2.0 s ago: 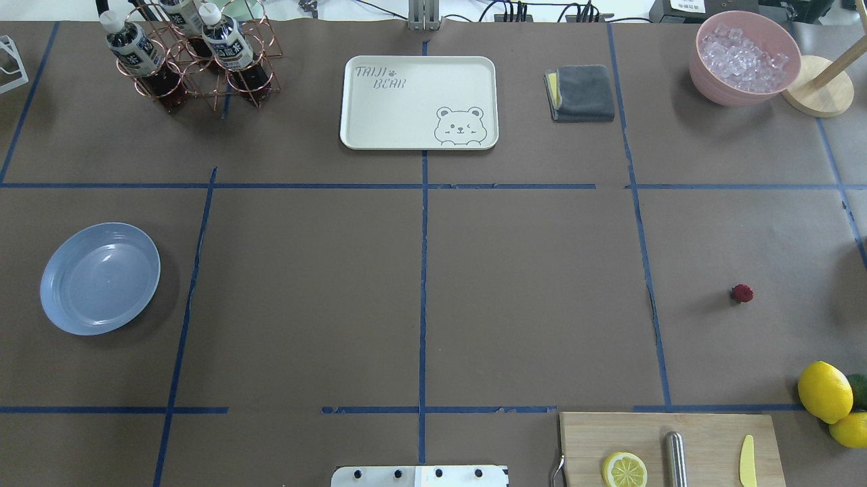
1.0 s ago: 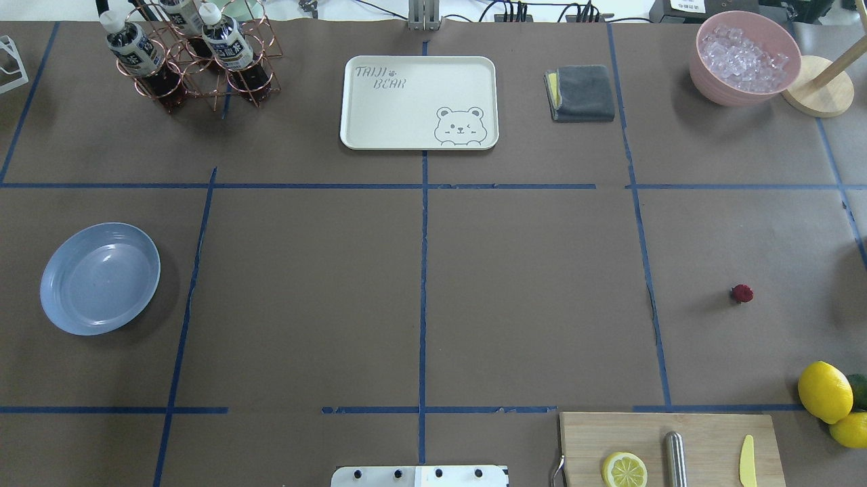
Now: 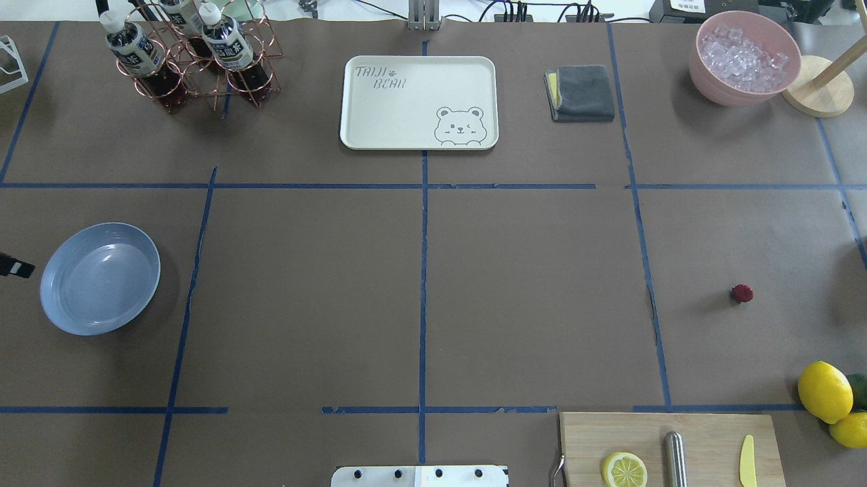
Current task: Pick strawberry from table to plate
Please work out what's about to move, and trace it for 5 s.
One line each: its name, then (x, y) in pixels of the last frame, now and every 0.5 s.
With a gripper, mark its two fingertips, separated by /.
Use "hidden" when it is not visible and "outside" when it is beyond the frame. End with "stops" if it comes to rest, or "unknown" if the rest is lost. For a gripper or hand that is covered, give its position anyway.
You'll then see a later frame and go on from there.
blue plate: (100, 279) (100, 279) (104, 279) (119, 280) (134, 280) (152, 281) (169, 281) (292, 260) (354, 263) (407, 270) (430, 278)
robot's left gripper: outside/(27, 272) (27, 274)/(64, 288) (42, 281)/(75, 295) (57, 283)/(80, 293) (77, 281)/(82, 283) (85, 277)/(87, 277) (121, 269)/(122, 269) (235, 259)/(237, 258) (342, 274)/(344, 273) (367, 277)/(369, 276) (373, 288)/(375, 288)

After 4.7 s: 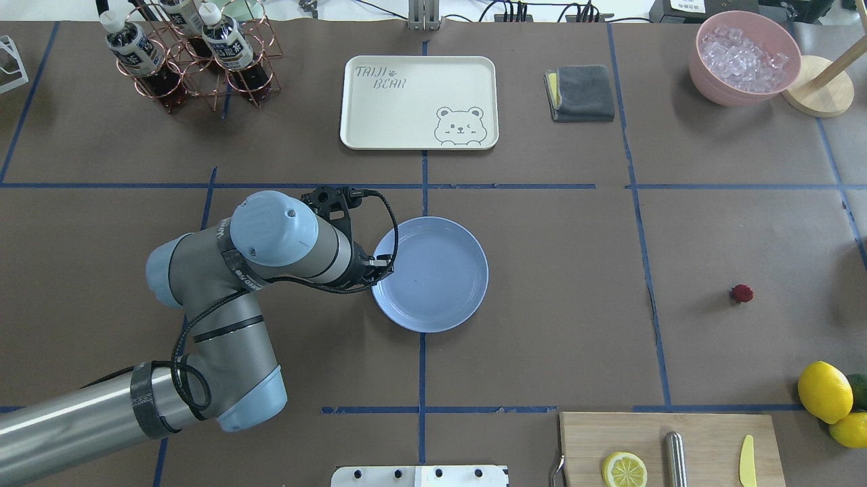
robot's left gripper: (371, 280)/(373, 280) (373, 290)/(375, 289) (350, 289)/(381, 286) (343, 275)/(382, 270) (331, 257)/(371, 250) (329, 255)/(369, 247) (328, 255)/(369, 247) (328, 255)/(368, 247) (327, 255)/(367, 247) (326, 254)/(367, 246) (282, 231)/(323, 226)
robot's right gripper: outside outside outside outside (830, 252)/outside (766, 280)/(816, 284) (720, 294)/(768, 297) (720, 295)/(766, 297) (732, 294)/(752, 295) (725, 289)/(742, 290) (675, 266)/(692, 269)

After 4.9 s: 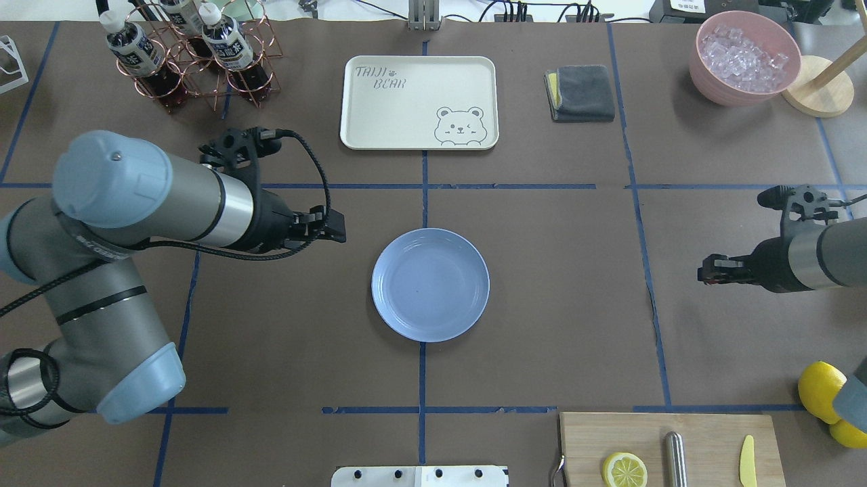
red strawberry: hidden (604, 255) (489, 264) hidden hidden hidden hidden hidden hidden hidden (428, 275)
robot's left gripper: (302, 243)/(343, 236) (217, 205)/(258, 207) (89, 178)/(128, 192) (20, 165)/(59, 187) (14, 162)/(55, 187) (13, 162)/(55, 186) (13, 161)/(55, 186) (13, 162)/(55, 186) (12, 163)/(54, 187) outside/(26, 178) outside
robot's right gripper: (699, 276)/(717, 278) (590, 249)/(607, 256) (479, 260)/(497, 268) (422, 259)/(439, 268) (417, 264)/(434, 272) (420, 271)/(436, 279) (419, 273)/(437, 281) (415, 272)/(441, 284) (416, 258)/(464, 280) (522, 247)/(578, 267) (683, 218)/(743, 228)

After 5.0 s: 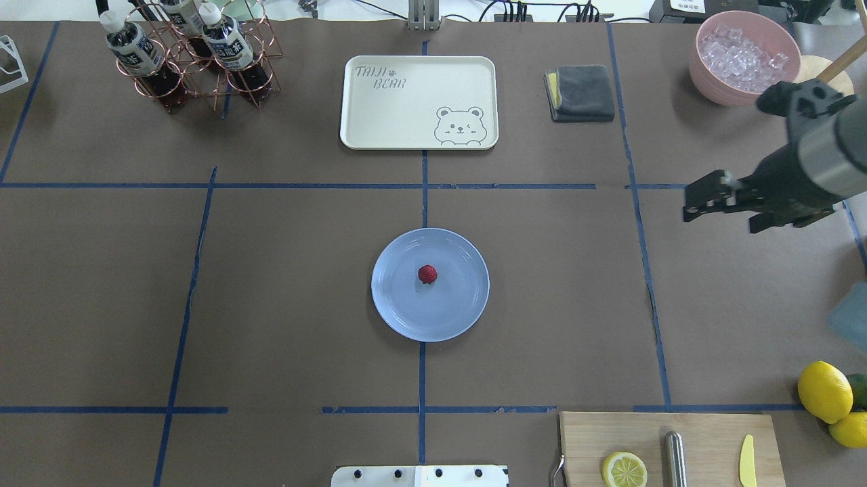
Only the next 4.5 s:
robot's right gripper: (683, 218)/(743, 228) outside outside outside outside outside outside outside outside outside

